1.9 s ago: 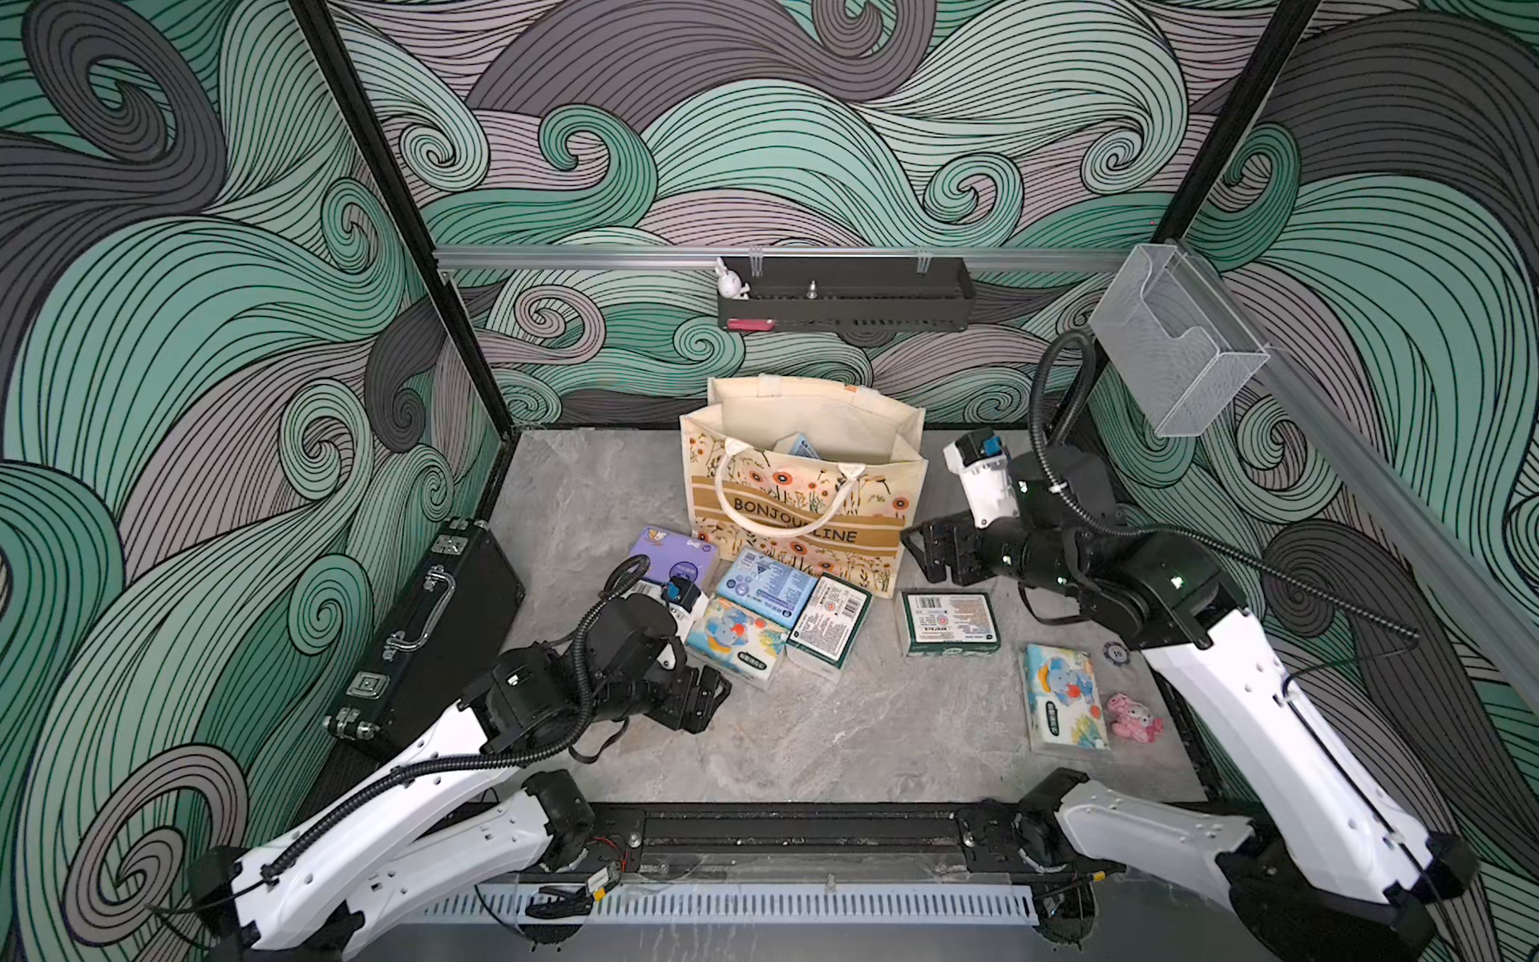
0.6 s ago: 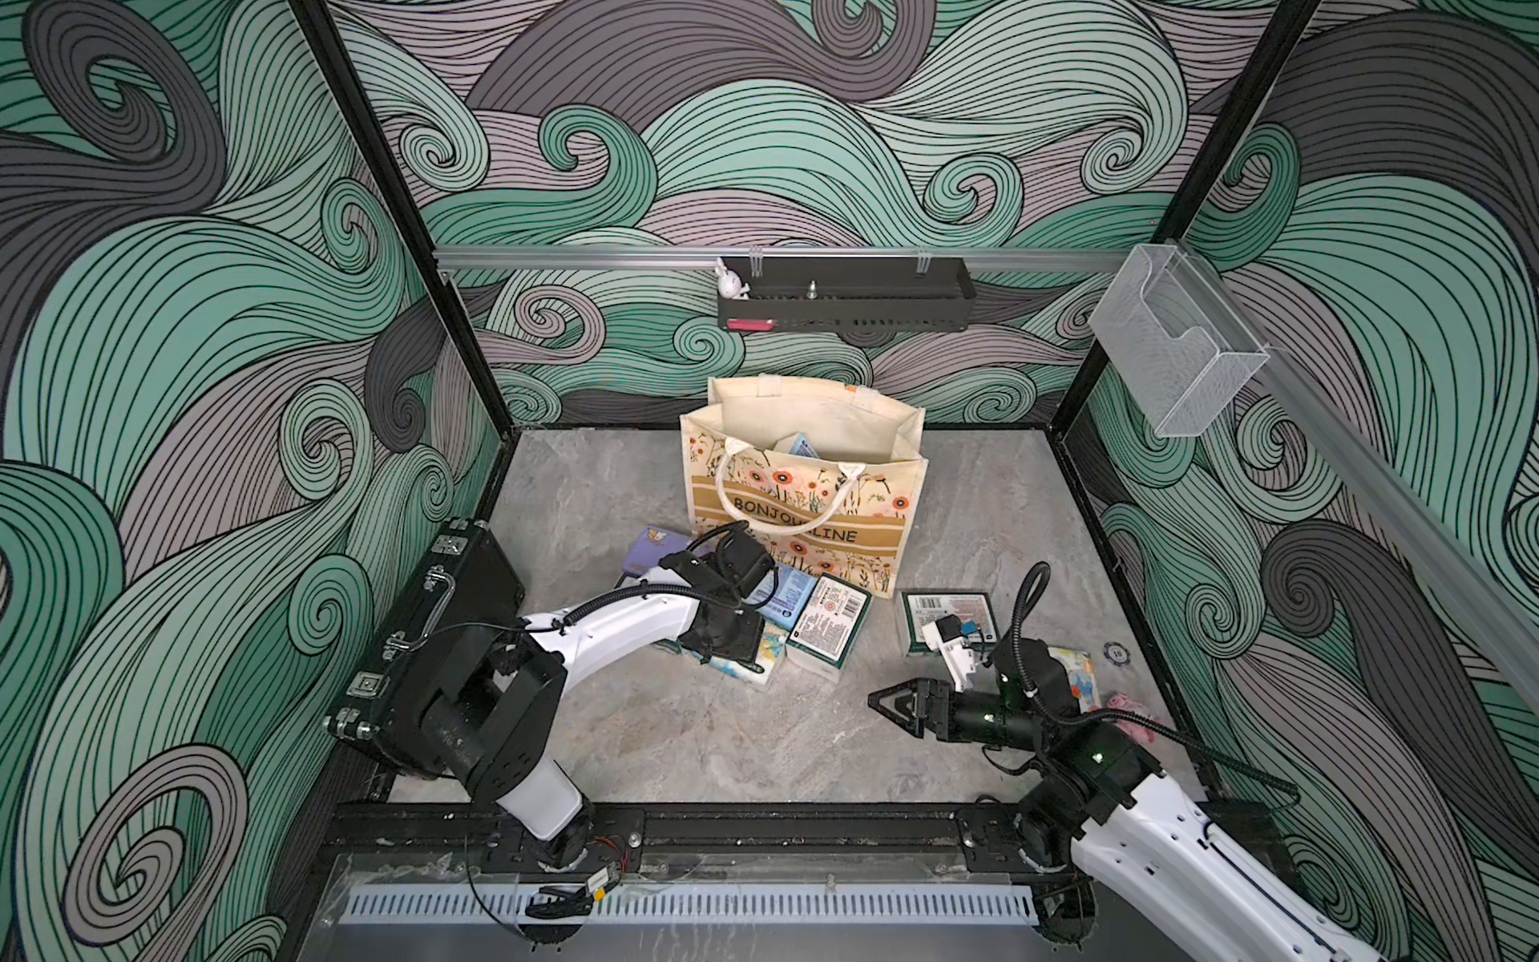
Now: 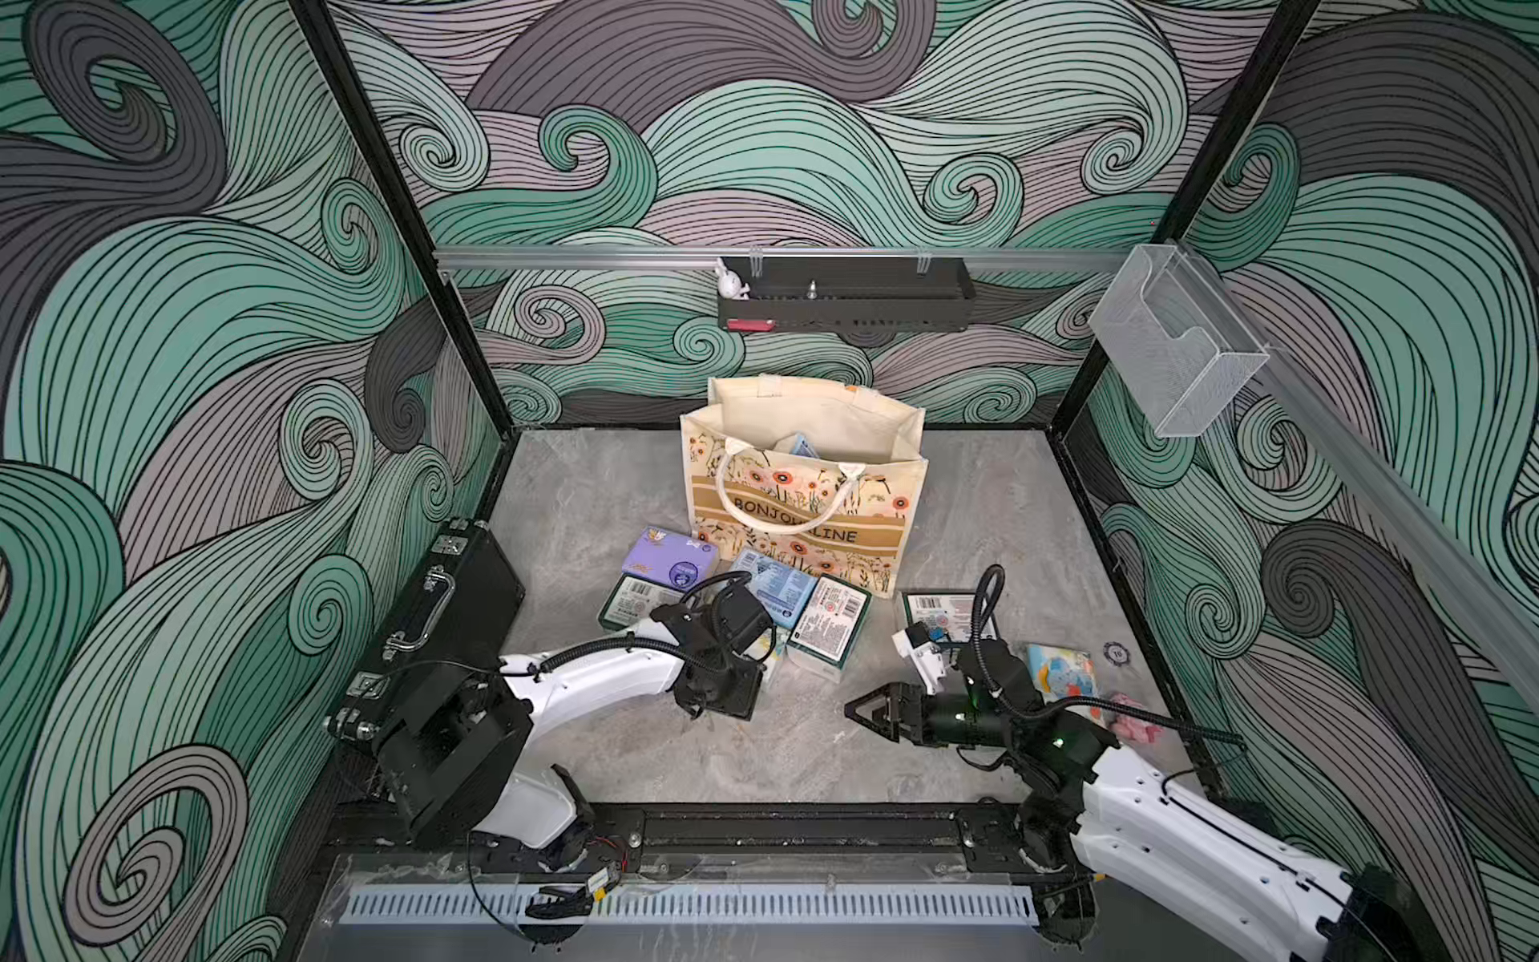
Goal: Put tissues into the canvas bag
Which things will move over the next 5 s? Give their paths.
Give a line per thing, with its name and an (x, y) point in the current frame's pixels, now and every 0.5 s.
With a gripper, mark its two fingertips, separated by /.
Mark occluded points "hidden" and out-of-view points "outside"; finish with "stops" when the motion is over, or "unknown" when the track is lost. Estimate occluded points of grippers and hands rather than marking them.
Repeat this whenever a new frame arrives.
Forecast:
multicoloured tissue pack: (741, 645) (741, 646) (741, 648) (742, 658) (746, 681) (754, 690) stops
robot's left gripper: (713, 694)/(750, 704) (717, 632)/(756, 641) (701, 612)/(738, 620) (710, 629)/(746, 635) (711, 657)/(752, 662) (696, 670)/(732, 674) (715, 683)/(741, 686) stops
robot's right gripper: (846, 711)/(871, 717) (835, 705)/(863, 711) (830, 703)/(859, 710) (807, 704)/(842, 714) (789, 698)/(823, 711) (779, 707)/(814, 718) (771, 710)/(806, 719) (784, 703)/(821, 711) (779, 704)/(817, 713) (771, 689)/(804, 703) (769, 687)/(791, 701)

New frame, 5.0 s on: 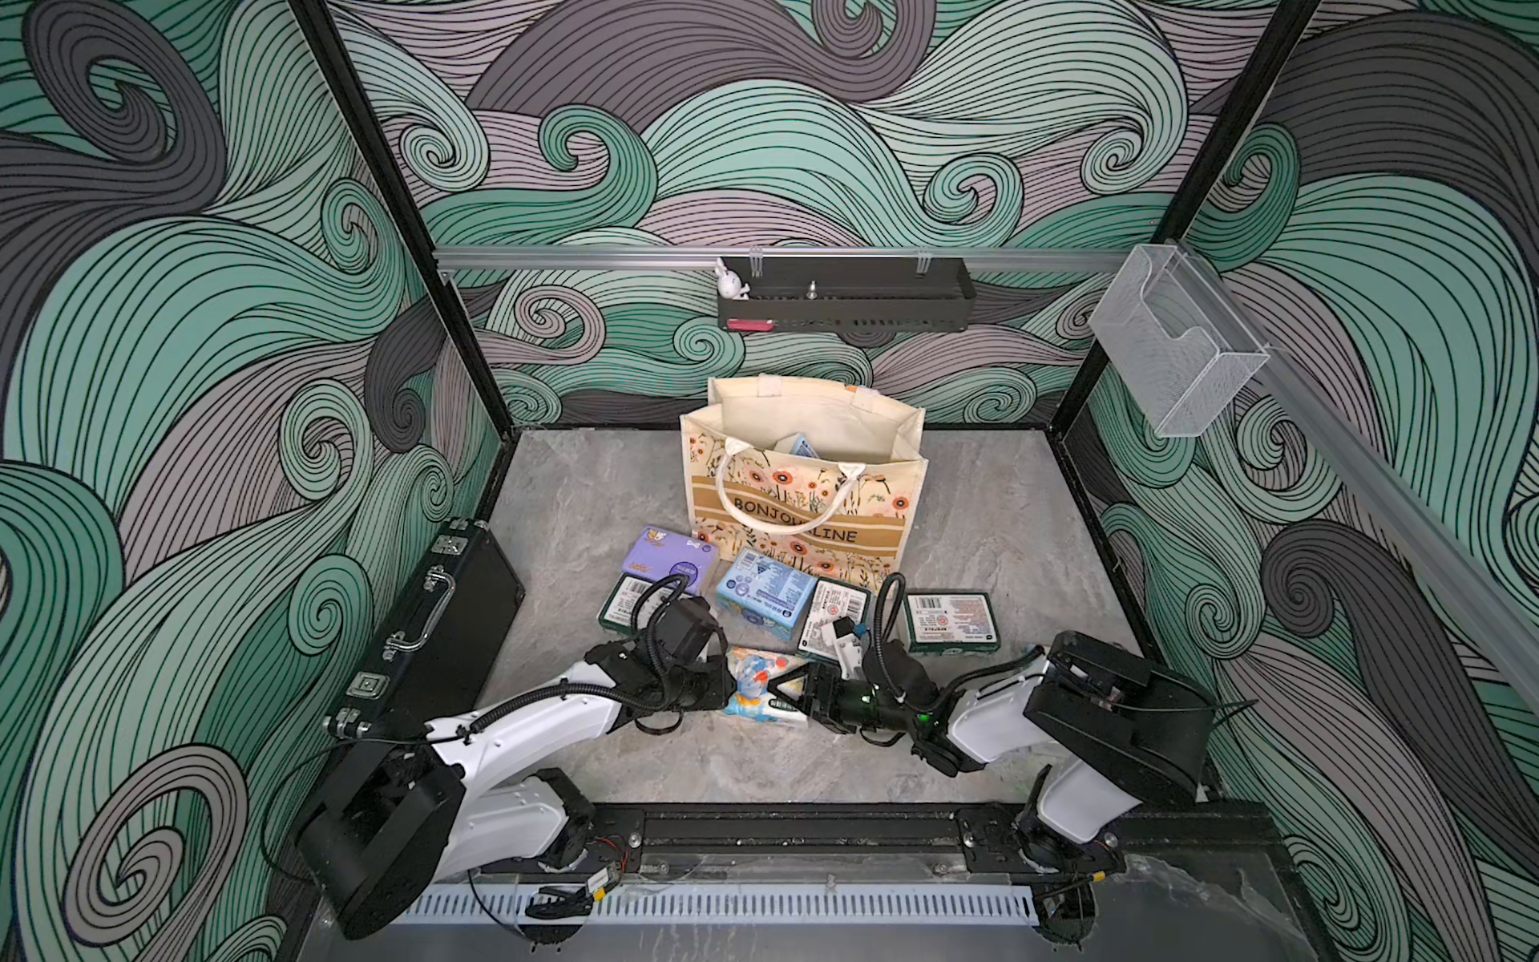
multicoloured tissue pack: (765, 685) (765, 685) (789, 594) (820, 481) (812, 436) (778, 437) stops
robot's left gripper: (717, 693)/(731, 692) (707, 693)/(731, 691) (683, 636)/(719, 637) (628, 633)/(669, 645) (633, 632)/(674, 644) (640, 632)/(681, 643) (639, 632)/(680, 643) (633, 631)/(676, 642) (645, 634)/(690, 646) (662, 640)/(707, 656) (621, 620)/(667, 615)
robot's right gripper: (769, 687)/(791, 701) (770, 694)/(783, 701) (765, 680)/(777, 684) (856, 504)/(870, 504) (830, 411)/(853, 406) (783, 432)/(811, 423) (776, 422)/(816, 411) (818, 503)/(858, 492) (804, 621)/(841, 616) (774, 639)/(815, 636) (768, 667)/(810, 660)

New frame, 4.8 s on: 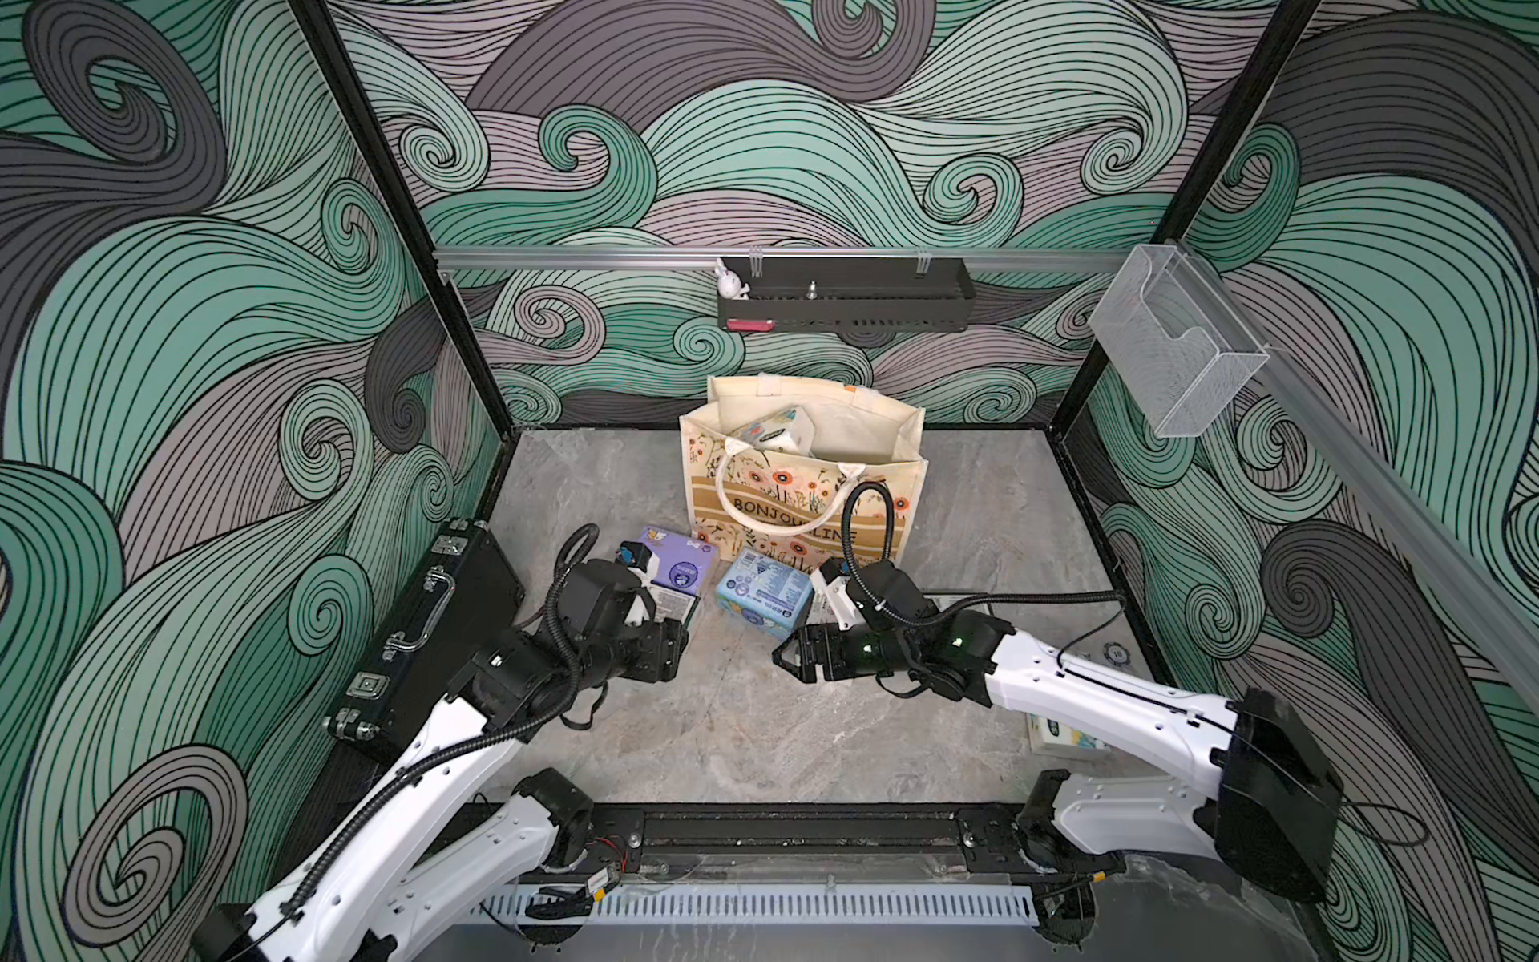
dark green tissue pack: (649, 613) (649, 613) (649, 613) (673, 631) (694, 656) (701, 666) (698, 667) (715, 618) (793, 478) (837, 439) (851, 483)
robot's left gripper: (639, 628)/(686, 635) (613, 562)/(647, 553) (613, 598)/(645, 586) (647, 629)/(676, 618) (665, 666)/(693, 655) (664, 666)/(690, 653) (663, 666)/(689, 654) (657, 616)/(697, 602) (633, 616)/(676, 617) (661, 584)/(703, 579) (698, 481)/(737, 468)
robot's right gripper: (774, 657)/(817, 652) (771, 683)/(809, 675) (766, 677)/(801, 666) (761, 676)/(796, 669) (741, 686)/(773, 698) (724, 665)/(750, 682) (708, 669)/(725, 680) (716, 666)/(732, 669) (846, 450)/(864, 451) (851, 444)/(875, 441) (870, 497)/(894, 491)

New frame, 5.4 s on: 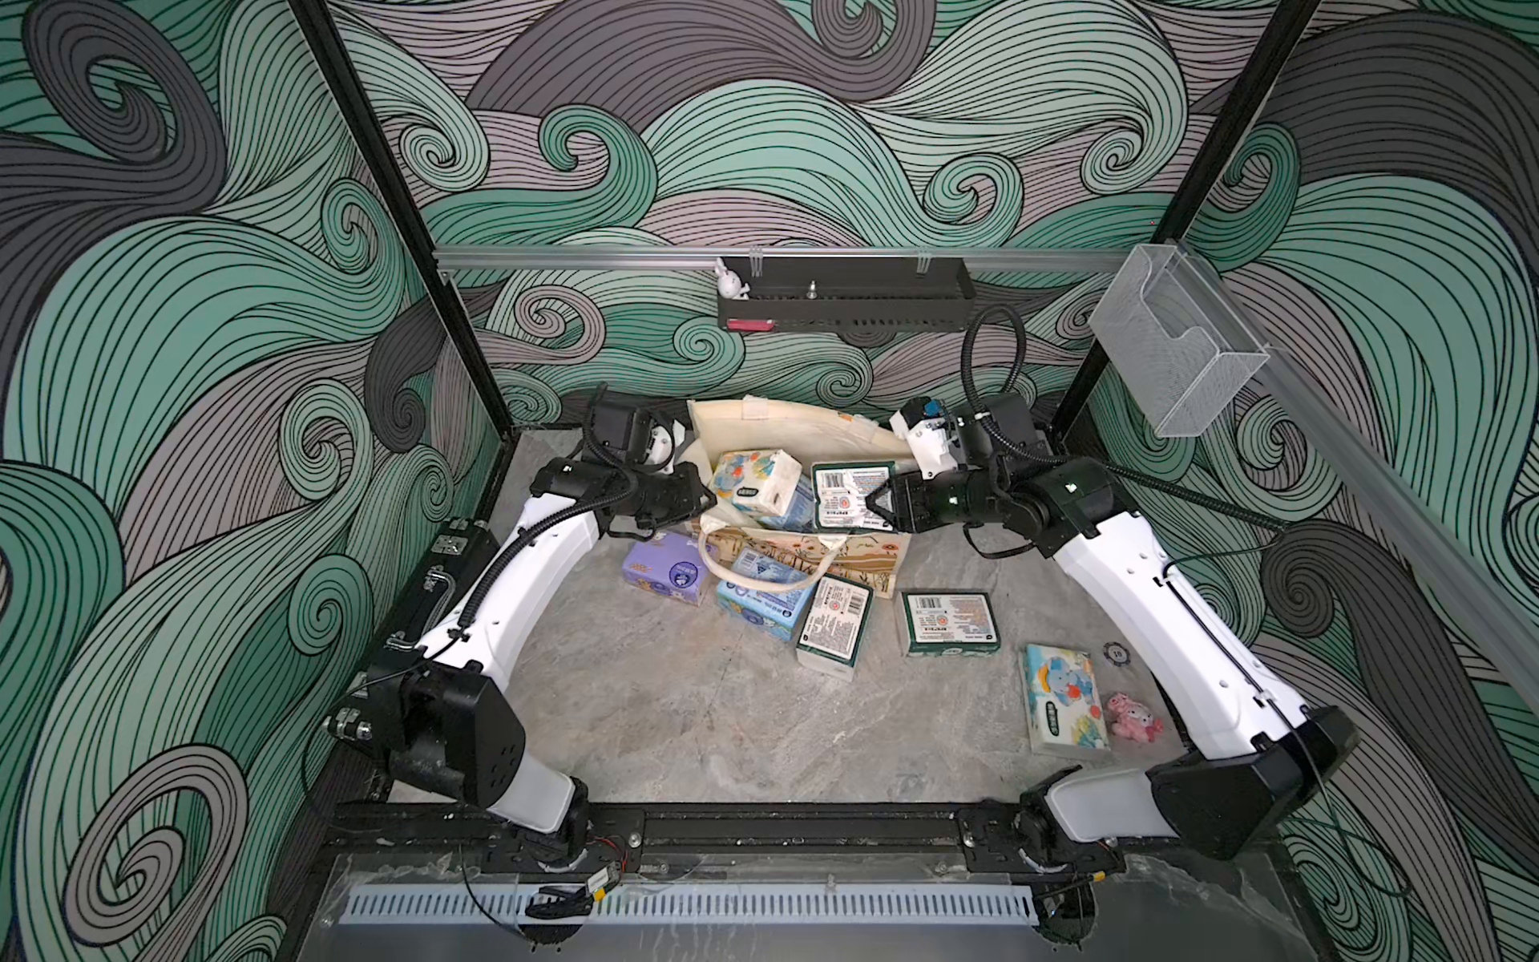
dark green tissue pack: (950, 620) (950, 620) (950, 620) (950, 620) (950, 620) (950, 620) (950, 620) (952, 632) (908, 654) (864, 675) (846, 684)
dark green tissue pack: (832, 623) (832, 623) (832, 623) (832, 623) (832, 623) (832, 623) (832, 623) (832, 623) (814, 622) (796, 621) (784, 620)
light blue tissue pack: (765, 589) (765, 589) (765, 589) (765, 589) (765, 589) (765, 589) (765, 589) (765, 589) (752, 586) (739, 583) (731, 582)
robot's left gripper: (710, 503)/(716, 501) (707, 532)/(712, 530) (710, 505)/(716, 503) (717, 478)/(724, 474) (679, 462)/(727, 441) (666, 584)/(704, 566) (713, 641)/(748, 623) (718, 647)/(752, 629) (717, 659)/(750, 642) (711, 671)/(744, 655) (710, 678)/(744, 661)
robot's right gripper: (869, 502)/(892, 497) (856, 492)/(882, 486) (831, 476)/(878, 459) (855, 460)/(922, 449) (890, 511)/(955, 504) (901, 587)/(959, 594) (932, 562)/(992, 587) (933, 600)/(993, 624) (900, 649)/(960, 676) (826, 702)/(890, 716) (838, 656)/(900, 663)

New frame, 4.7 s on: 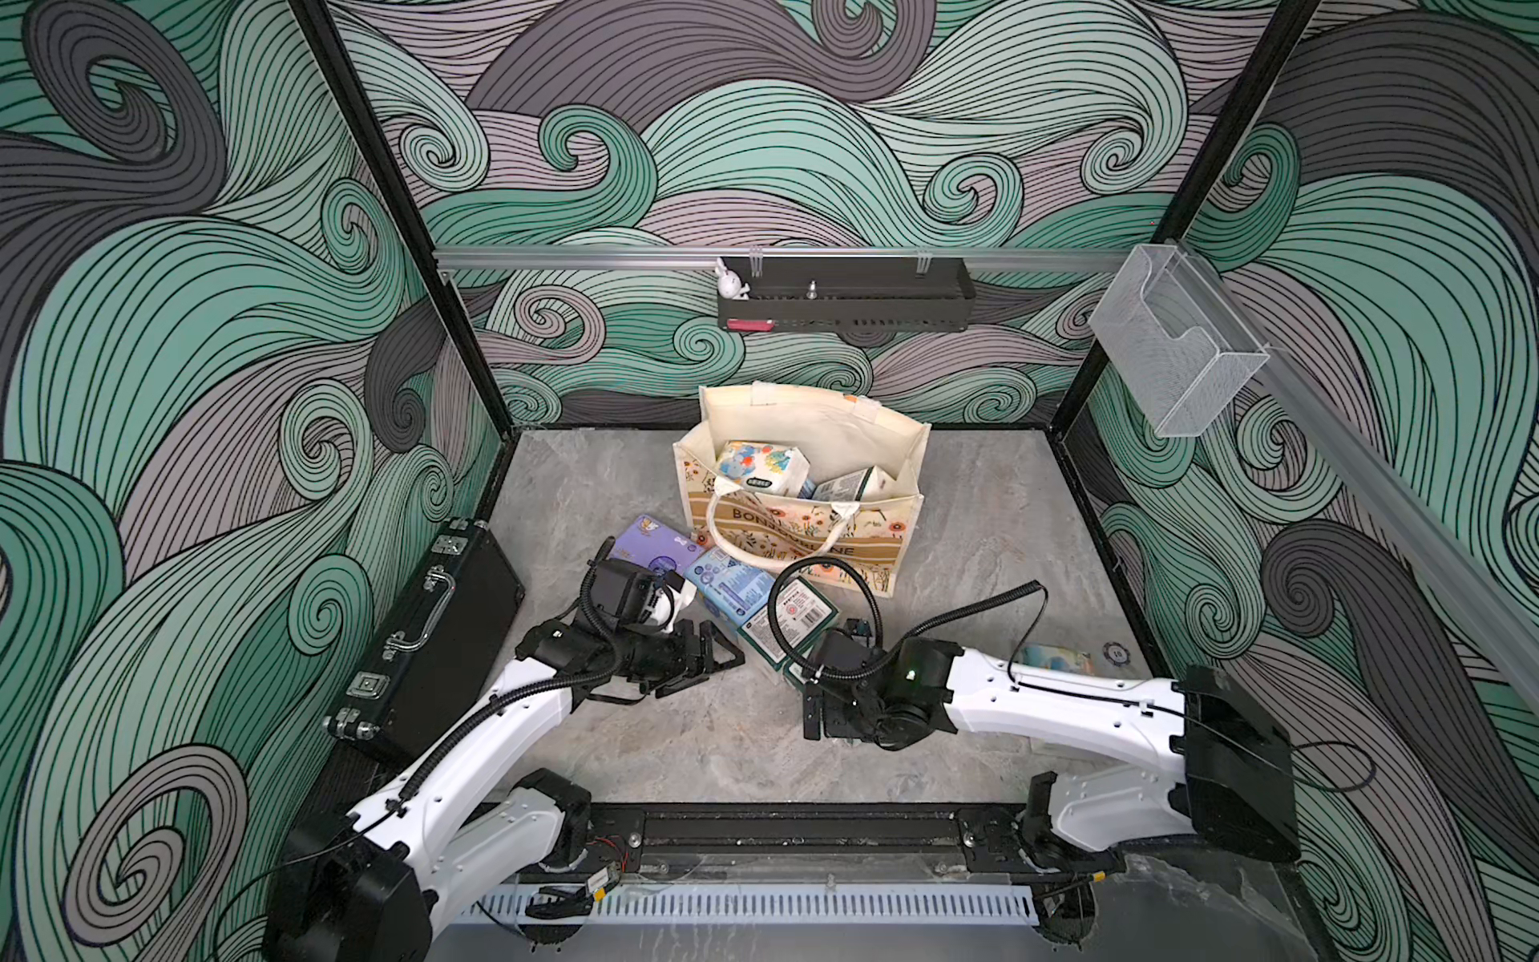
robot's left gripper: (709, 675)/(743, 659) (711, 679)/(745, 660) (713, 682)/(747, 663) (714, 682)/(748, 663) (732, 692)/(766, 677) (777, 695)/(801, 688) (797, 707)/(809, 704) (797, 708)/(803, 707) (793, 712)/(799, 711) stops
robot's right gripper: (808, 718)/(873, 722) (843, 652)/(904, 654) (837, 627)/(860, 626) (803, 655)/(827, 652) (828, 646)/(866, 643) (890, 681)/(932, 696) (884, 671)/(920, 689) (874, 681)/(911, 702) (862, 676)/(895, 701) (849, 668)/(873, 693) (850, 673)/(866, 689)

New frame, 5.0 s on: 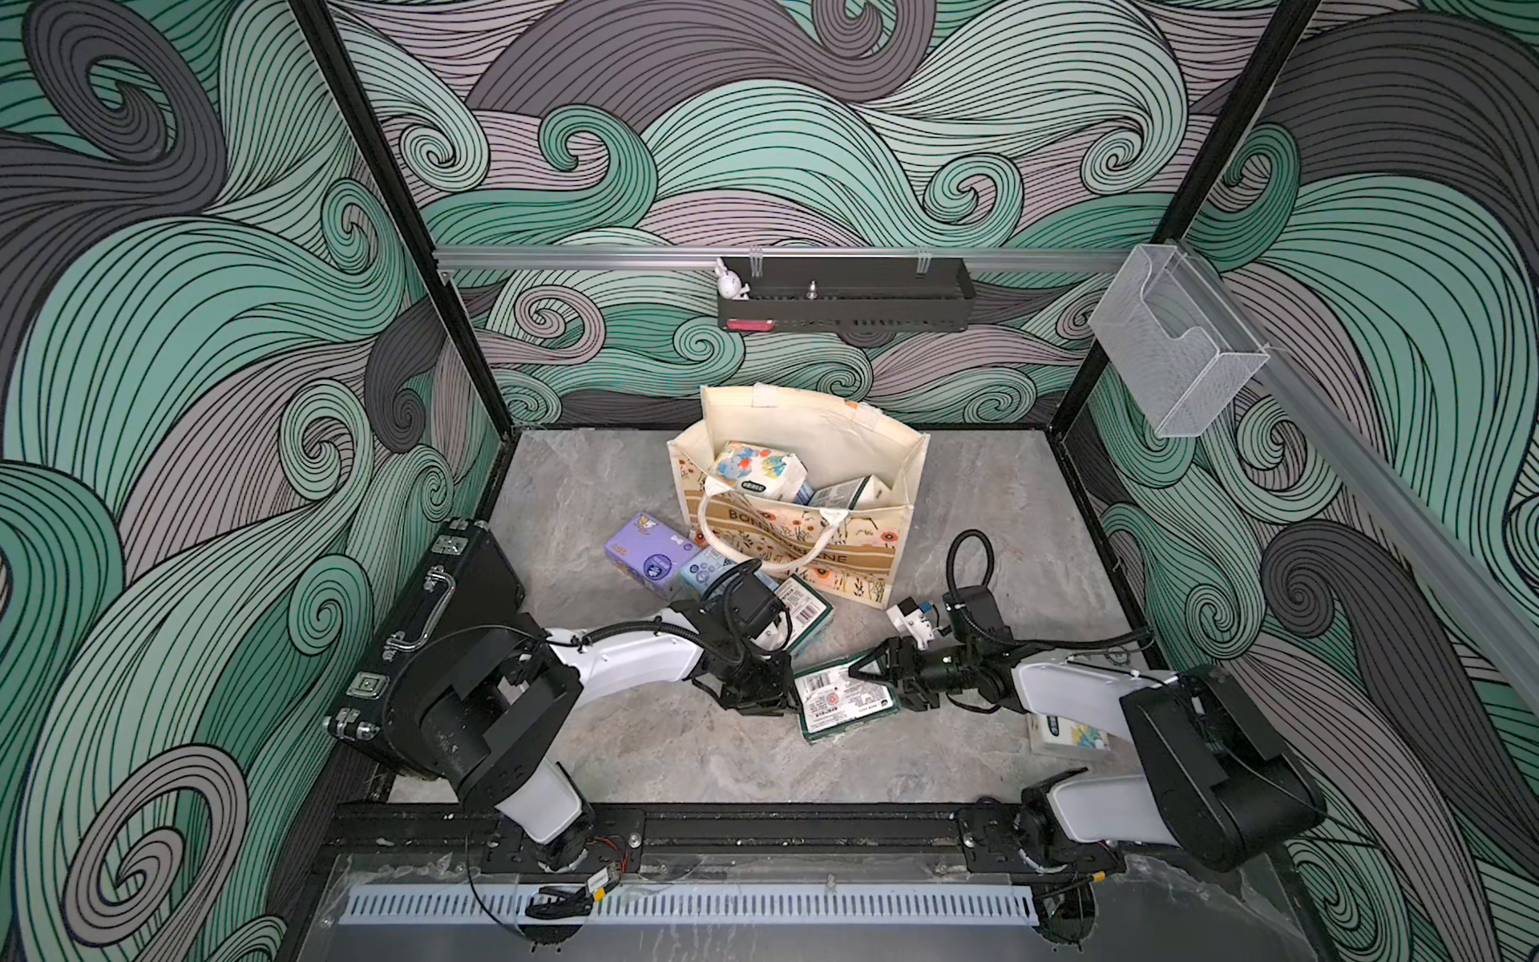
dark green tissue pack: (844, 695) (848, 588) (853, 481) (838, 440) (823, 426) (825, 449) (824, 463) stops
robot's left gripper: (782, 712)/(799, 709) (719, 625)/(750, 621) (662, 629)/(702, 630) stops
robot's right gripper: (850, 673)/(866, 689) (872, 627)/(889, 630) (885, 478)/(899, 477) (830, 403)/(854, 414) (825, 412)/(859, 402) (816, 439)/(838, 413) (801, 454)/(818, 424) (787, 448)/(825, 399) (863, 459)/(865, 458) (1011, 535)/(1048, 544) (1038, 639)/(1098, 692)

